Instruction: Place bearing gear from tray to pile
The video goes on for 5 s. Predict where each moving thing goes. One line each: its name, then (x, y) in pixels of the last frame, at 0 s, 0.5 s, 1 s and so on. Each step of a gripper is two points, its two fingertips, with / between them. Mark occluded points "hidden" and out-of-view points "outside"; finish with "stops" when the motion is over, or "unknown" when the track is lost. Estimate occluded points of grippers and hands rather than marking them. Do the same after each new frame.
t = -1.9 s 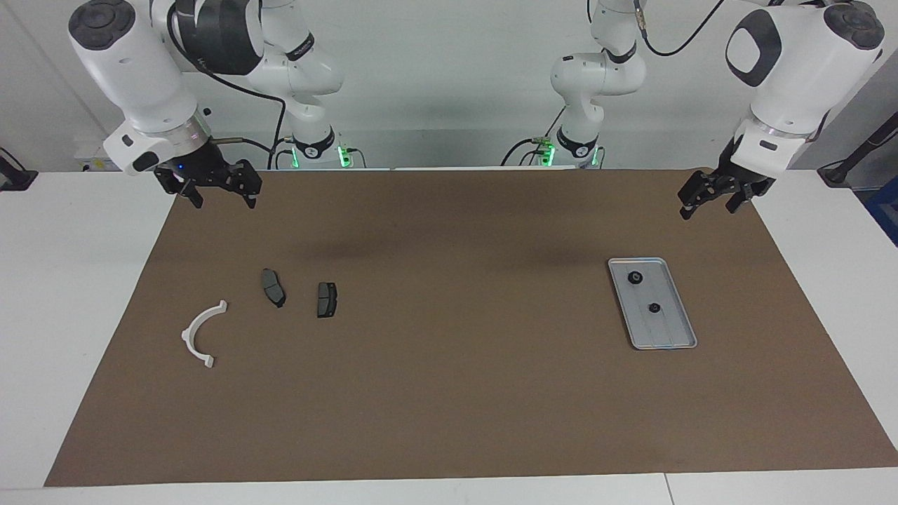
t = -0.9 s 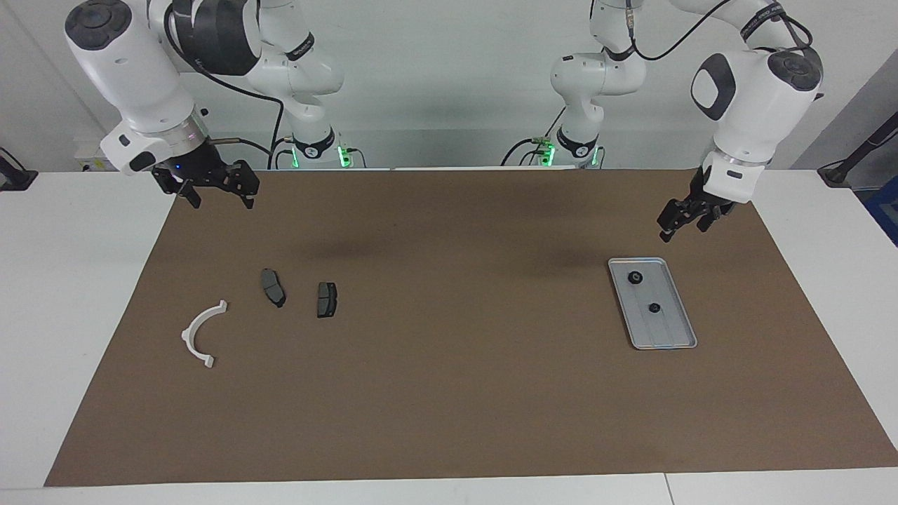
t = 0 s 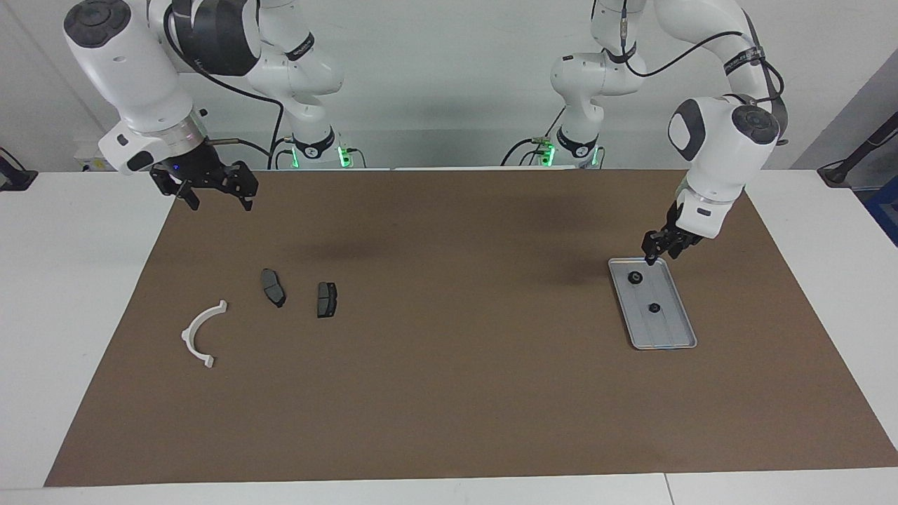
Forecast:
larger black bearing gear: (634, 278) (634, 278) (634, 278) (634, 278) (634, 278) (633, 278) (623, 278) (571, 279) (498, 287) (478, 297) (479, 296)
robot's left gripper: (651, 263)/(672, 256) (644, 268)/(666, 262) (632, 273)/(652, 268) (625, 277)/(644, 271) (624, 282)/(643, 277) (630, 282)/(642, 279) (622, 283)/(634, 279) (531, 284)/(543, 278) (476, 307)/(488, 301) (474, 303)/(485, 297) (474, 304)/(491, 294)

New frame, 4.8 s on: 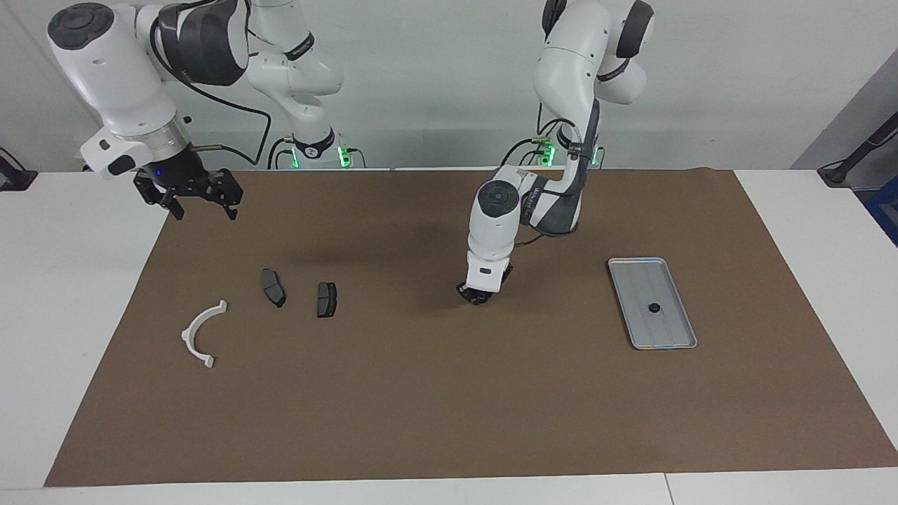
robot's left gripper: (475, 303)/(486, 297) (483, 307)/(511, 287) (580, 291)/(614, 277) (640, 299)/(675, 291) (655, 305)/(680, 300) (652, 313)/(677, 307) (647, 311)/(668, 307) (649, 311)/(661, 308) stops
robot's right gripper: (183, 216)/(232, 216) (184, 219)/(233, 219) (223, 268)/(268, 266) (378, 288)/(420, 290) (446, 273)/(485, 274) (457, 286)/(495, 283) (467, 293)/(504, 289) (463, 298)/(498, 294) stops

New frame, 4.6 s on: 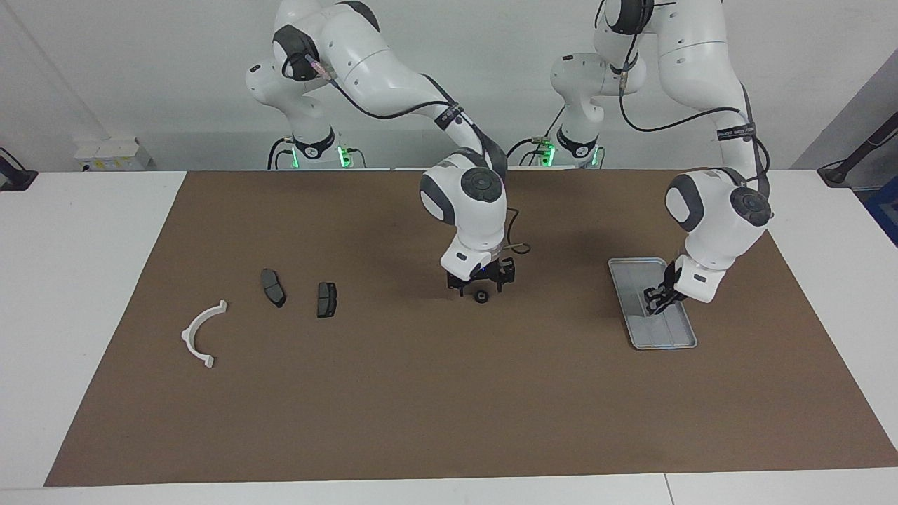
larger black bearing gear: (480, 296) (480, 296) (480, 296) (480, 296) (481, 296) (456, 301) (349, 321) (264, 337) stops
smaller black bearing gear: (654, 307) (654, 307) (643, 306) (622, 302) (616, 300) (591, 298) (531, 298) (478, 306) (486, 312) stops
robot's left gripper: (652, 312)/(660, 310) (652, 312)/(660, 310) (645, 309)/(653, 306) (620, 306)/(628, 303) (613, 303)/(621, 300) (596, 302)/(603, 298) (526, 295)/(533, 291) (475, 313)/(482, 309) (486, 317)/(493, 312) (483, 319)/(495, 311) (506, 314)/(534, 291)
robot's right gripper: (463, 294)/(498, 290) (464, 295)/(498, 291) (464, 296)/(498, 293) (466, 298)/(499, 294) (479, 297)/(493, 295) (456, 304)/(470, 302) (342, 322)/(359, 318) (250, 338)/(267, 332) (255, 346)/(272, 340) stops

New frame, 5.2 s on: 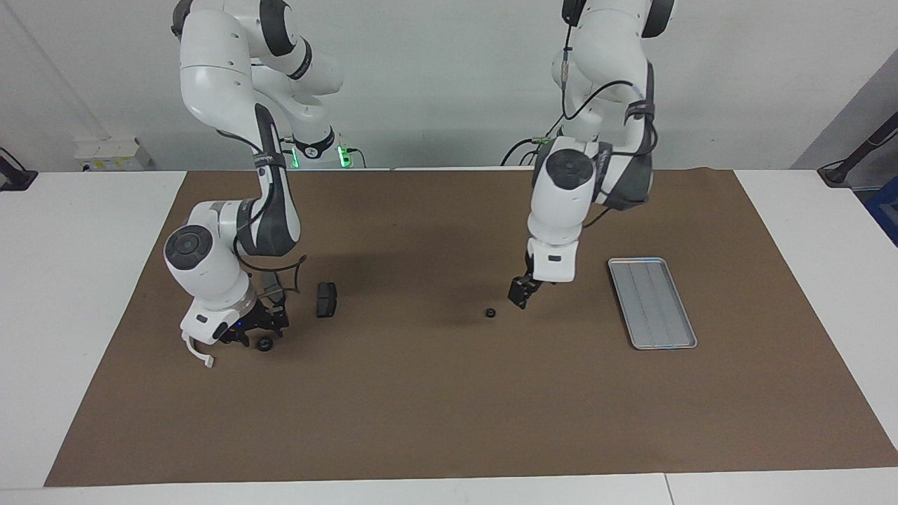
smaller black bearing gear: (490, 313) (490, 313) (490, 313) (490, 313) (490, 313) (490, 313) (490, 313) (487, 314) (476, 319) (355, 347) (303, 347)
robot's left gripper: (551, 289)/(581, 267) (664, 211)/(698, 195) (681, 181)/(720, 171) (691, 191)/(731, 182) (688, 191)/(729, 183) (687, 193)/(728, 186) (681, 193)/(724, 187) (667, 192)/(711, 189) stops
robot's right gripper: (244, 342)/(281, 332) (287, 322)/(334, 312) (404, 295)/(445, 291) (455, 293)/(493, 290) (464, 299)/(501, 297) (470, 307)/(508, 305) (471, 310)/(507, 308) (485, 313)/(494, 312) (453, 324)/(464, 323) (340, 349)/(351, 346) (294, 348)/(304, 345)

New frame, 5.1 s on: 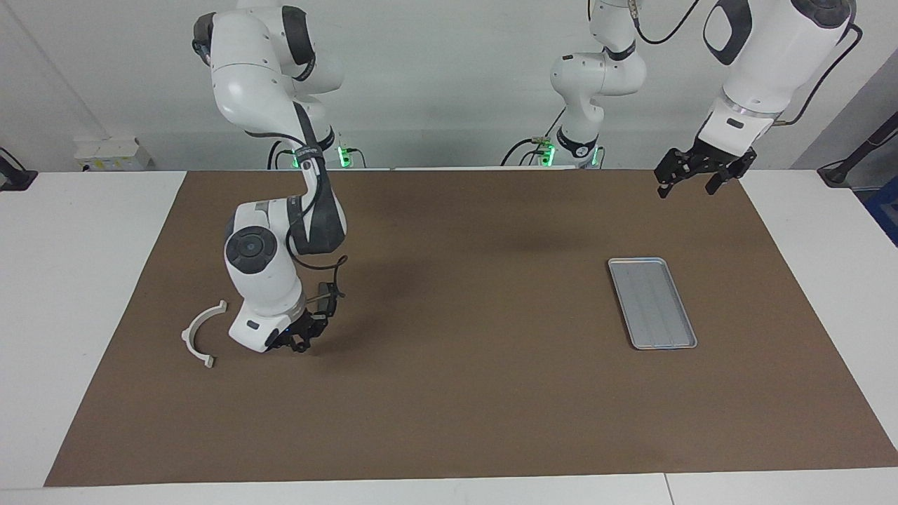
robot's right gripper: (295, 347)/(306, 345) (301, 337)/(311, 334) (295, 335)/(317, 329) (263, 329)/(310, 319) (220, 265)/(274, 260) (196, 229)/(249, 229) (201, 192)/(251, 193) stops

